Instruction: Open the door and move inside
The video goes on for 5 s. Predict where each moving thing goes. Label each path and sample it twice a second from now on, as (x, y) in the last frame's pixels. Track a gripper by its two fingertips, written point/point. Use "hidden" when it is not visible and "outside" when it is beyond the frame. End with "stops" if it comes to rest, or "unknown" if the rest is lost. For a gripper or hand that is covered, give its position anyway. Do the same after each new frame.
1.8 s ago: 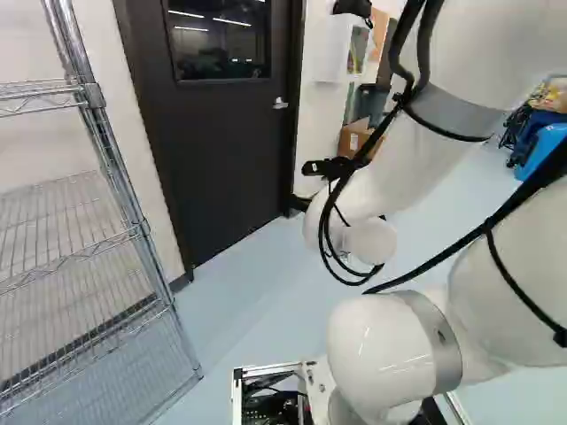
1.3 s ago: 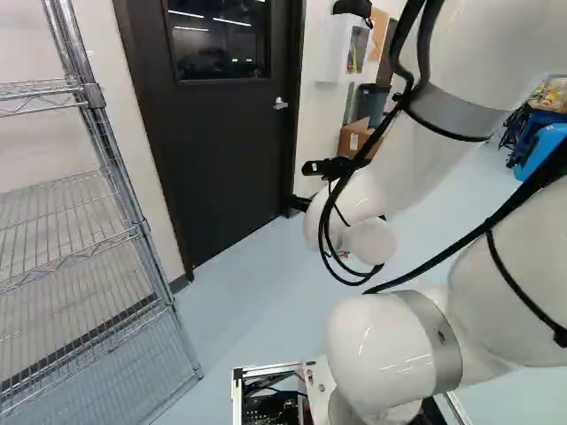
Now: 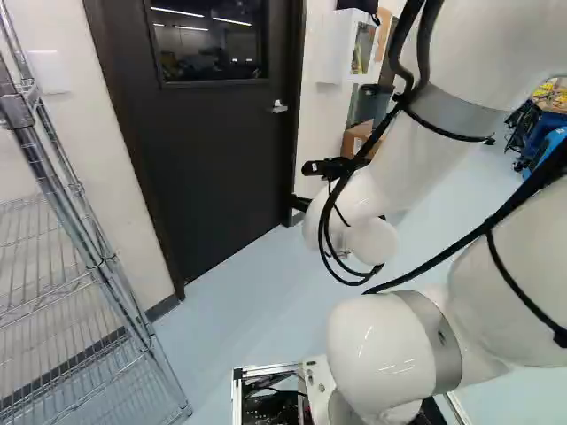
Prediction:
dark door with window and lever handle: (214, 117) (205, 123) (211, 128) (221, 133) (216, 140) (201, 147) (193, 151) stops
robot's right gripper: (293, 193)/(332, 191) (293, 193)/(332, 191) (293, 193)/(332, 191) (293, 193)/(332, 191) (293, 193)/(332, 191) (293, 193)/(332, 191) (293, 190)/(330, 189) (292, 184)/(329, 183) (291, 171)/(327, 169) (290, 157)/(326, 156) (289, 145)/(326, 145)

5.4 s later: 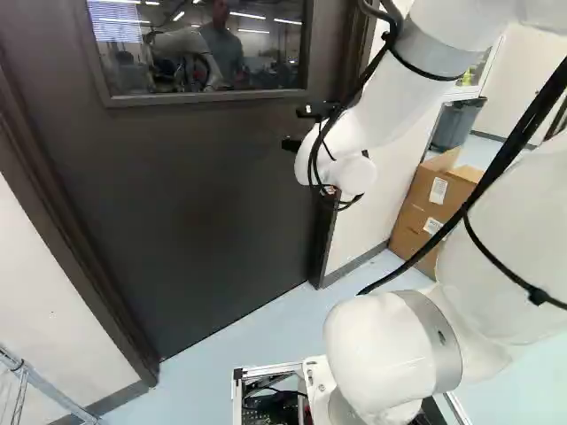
robot's right gripper: (288, 136)/(325, 135) (281, 129)/(317, 123) (277, 121)/(313, 111) (279, 120)/(314, 110) (278, 130)/(312, 120) (277, 140)/(310, 130) (276, 150)/(309, 140) (276, 160)/(308, 150) (276, 168)/(307, 159) (277, 177)/(308, 168) (278, 171)/(310, 161)

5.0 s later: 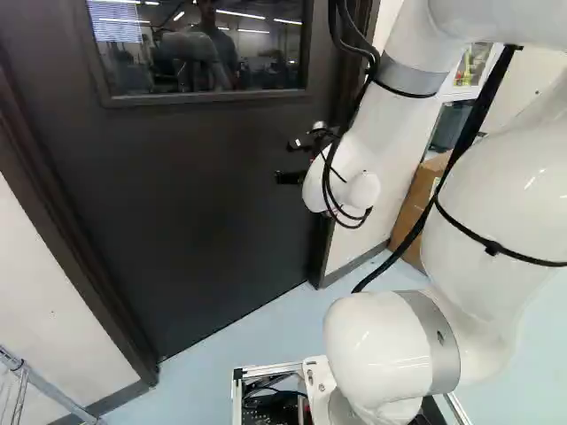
dark door with window and lever handle: (193, 151) (193, 151) (193, 151) (193, 151) (193, 151) (193, 151) (193, 151) (192, 150) (188, 149) (183, 147) (177, 146)
robot's right gripper: (278, 171)/(310, 161) (278, 162)/(311, 151) (278, 152)/(312, 141) (281, 139)/(315, 129) (281, 131)/(315, 121) (280, 138)/(313, 128) (280, 147)/(312, 138) (280, 156)/(311, 147) (277, 160)/(306, 152) (271, 157)/(298, 149) (262, 153)/(289, 145)

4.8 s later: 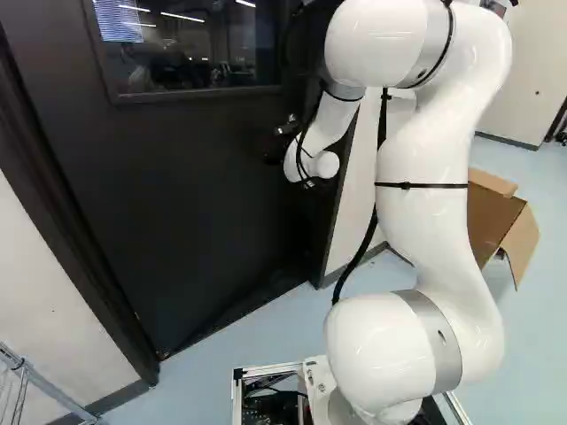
dark door with window and lever handle: (180, 146) (174, 145) (169, 144) (166, 143) stops
robot's right gripper: (266, 155)/(293, 146) (256, 153)/(281, 143) (246, 151)/(270, 140) (240, 151)/(265, 141) (240, 154)/(266, 144) (244, 158)/(271, 148) (251, 162)/(280, 152) (263, 165)/(293, 157) (277, 170)/(309, 164) (291, 176)/(325, 173) (301, 180)/(337, 179)

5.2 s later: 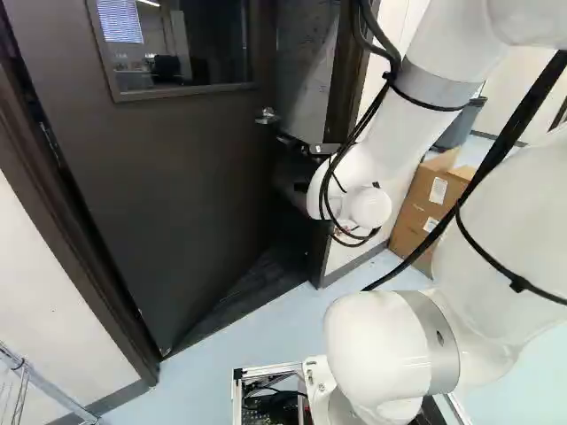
dark door with window and lever handle: (165, 143) (164, 143) (163, 147) (167, 152) (177, 156) (183, 157) stops
robot's right gripper: (301, 180)/(337, 179) (301, 180)/(337, 179) (301, 180)/(337, 179) (301, 180)/(337, 179) (301, 180)/(337, 179) (301, 180)/(337, 179) (298, 180)/(334, 179) (288, 178)/(323, 176) (278, 176)/(313, 175) (269, 175)/(303, 174) (258, 173)/(292, 173)

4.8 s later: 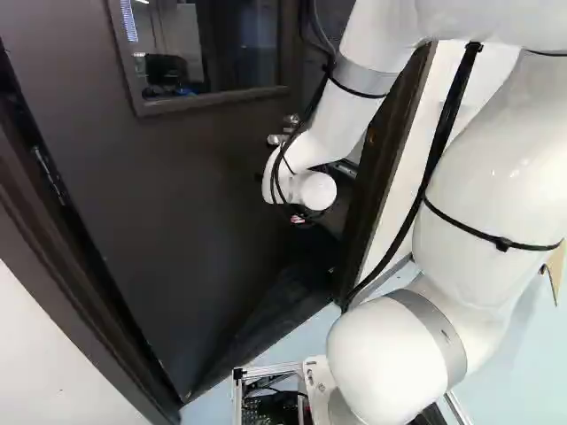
dark door with window and lever handle: (184, 157) (184, 157) (178, 156) (170, 156) (163, 155) (156, 155) (146, 155) (137, 155) (131, 155) (122, 156) (115, 157)
robot's right gripper: (262, 174)/(297, 174) (250, 173)/(285, 173) (236, 173)/(271, 172) (223, 173)/(258, 171) (210, 174)/(246, 171) (195, 175)/(232, 171) (180, 175)/(218, 171) (168, 177)/(206, 171) (156, 179)/(194, 171) (144, 182)/(183, 171) (133, 186)/(172, 172)

